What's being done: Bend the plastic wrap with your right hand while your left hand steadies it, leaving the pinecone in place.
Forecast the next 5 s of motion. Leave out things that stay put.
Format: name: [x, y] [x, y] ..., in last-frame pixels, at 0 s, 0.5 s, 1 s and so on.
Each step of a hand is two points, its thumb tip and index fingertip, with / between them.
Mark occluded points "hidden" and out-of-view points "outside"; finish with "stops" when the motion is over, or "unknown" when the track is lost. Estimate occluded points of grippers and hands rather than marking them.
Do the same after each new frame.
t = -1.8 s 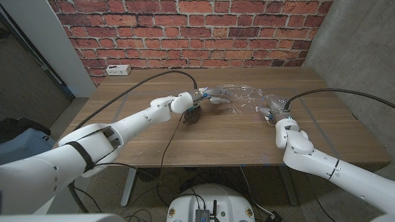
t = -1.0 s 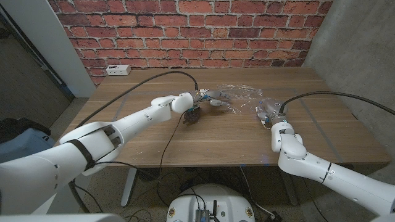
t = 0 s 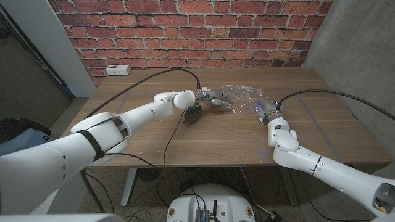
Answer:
clear plastic wrap: [243, 99] [242, 99] [240, 99] [236, 99] [235, 97] [234, 95] [233, 94] [231, 94] stops
left robot hand: [229, 104]/[233, 102] [229, 104]/[233, 104] [229, 104]/[233, 104] [229, 103]/[233, 104] [228, 103]/[232, 104] [228, 103]/[231, 106] [227, 104]/[231, 106] [227, 104]/[230, 106] [226, 104]/[230, 105] [225, 104]/[229, 105] [222, 99]/[224, 104]
right robot hand: [256, 109]/[259, 102] [259, 109]/[260, 102] [259, 107]/[259, 101] [253, 102]/[252, 95] [247, 98]/[246, 90] [242, 95]/[241, 87] [238, 95]/[236, 88] [235, 96]/[233, 88] [233, 98]/[229, 89] [231, 99]/[226, 89] [229, 100]/[224, 90]

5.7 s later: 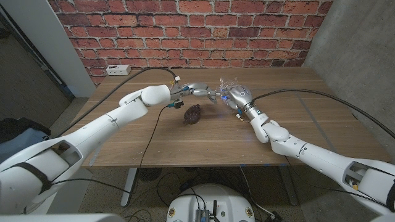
right robot hand: [225, 101]/[221, 92] [223, 103]/[220, 93] [223, 103]/[220, 89] [229, 95]/[230, 82] [239, 87]/[243, 77] [242, 89]/[244, 81] [238, 90]/[238, 86] [231, 90]/[233, 85] [223, 90]/[223, 84] [218, 93]/[218, 85] [216, 96]/[217, 89]

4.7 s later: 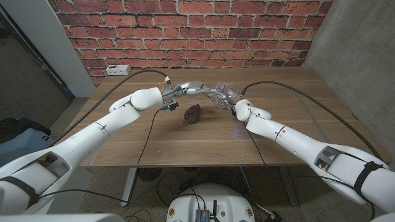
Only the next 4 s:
left robot hand: [216, 91]/[217, 101] [216, 91]/[216, 101] [215, 90]/[216, 100] [216, 89]/[215, 98] [216, 88]/[215, 97] [216, 87]/[215, 96] [212, 83]/[217, 89] [205, 77]/[211, 77] [198, 70]/[202, 65]
right robot hand: [217, 94]/[217, 87] [216, 97]/[217, 90] [215, 99]/[216, 92] [213, 98]/[215, 91] [214, 93]/[215, 80] [215, 90]/[215, 76] [213, 84]/[217, 72] [217, 78]/[222, 68] [223, 73]/[227, 64]

